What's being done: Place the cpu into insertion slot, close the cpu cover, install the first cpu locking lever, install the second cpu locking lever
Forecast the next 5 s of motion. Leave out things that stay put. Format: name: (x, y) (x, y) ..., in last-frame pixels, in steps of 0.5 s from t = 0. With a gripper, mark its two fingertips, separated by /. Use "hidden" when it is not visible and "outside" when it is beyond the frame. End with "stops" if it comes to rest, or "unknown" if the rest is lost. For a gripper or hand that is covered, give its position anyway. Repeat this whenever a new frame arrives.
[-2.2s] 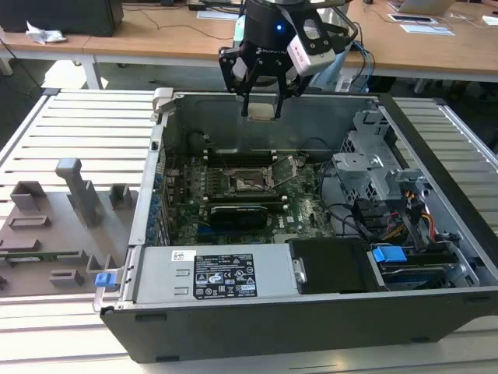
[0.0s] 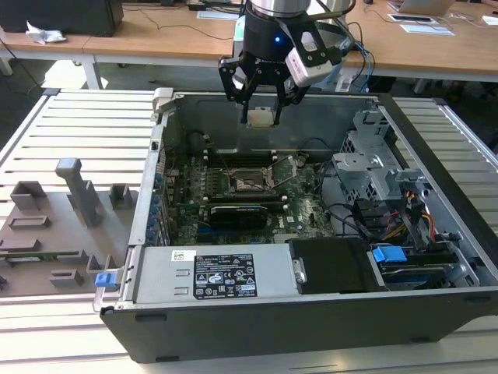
silver square CPU: (260, 119) (260, 121) (260, 122) (259, 124) (259, 125) (259, 127) (259, 128) (258, 130) (258, 131) stops
gripper: (273, 123)/(246, 122) (273, 124)/(246, 123) (272, 126)/(246, 125) (272, 127)/(246, 126) (272, 128)/(246, 127) (272, 131)/(246, 130) (271, 132)/(245, 131) (271, 134)/(245, 133) (271, 135)/(245, 134) stops

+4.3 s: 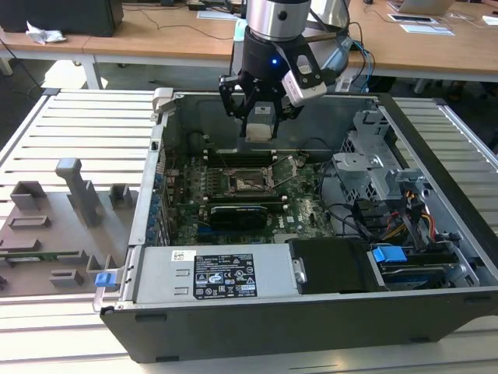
silver square CPU: (258, 132) (258, 134) (258, 136) (258, 137) (258, 139) (258, 140) (258, 142) (257, 144) (257, 145) (257, 148) (257, 151)
gripper: (271, 136)/(245, 135) (271, 138)/(245, 137) (270, 139)/(245, 138) (270, 141)/(245, 140) (270, 142)/(245, 141) (270, 144)/(245, 143) (269, 145)/(244, 145) (269, 147)/(244, 146) (269, 149)/(244, 148) (269, 151)/(244, 150) (268, 155)/(244, 154)

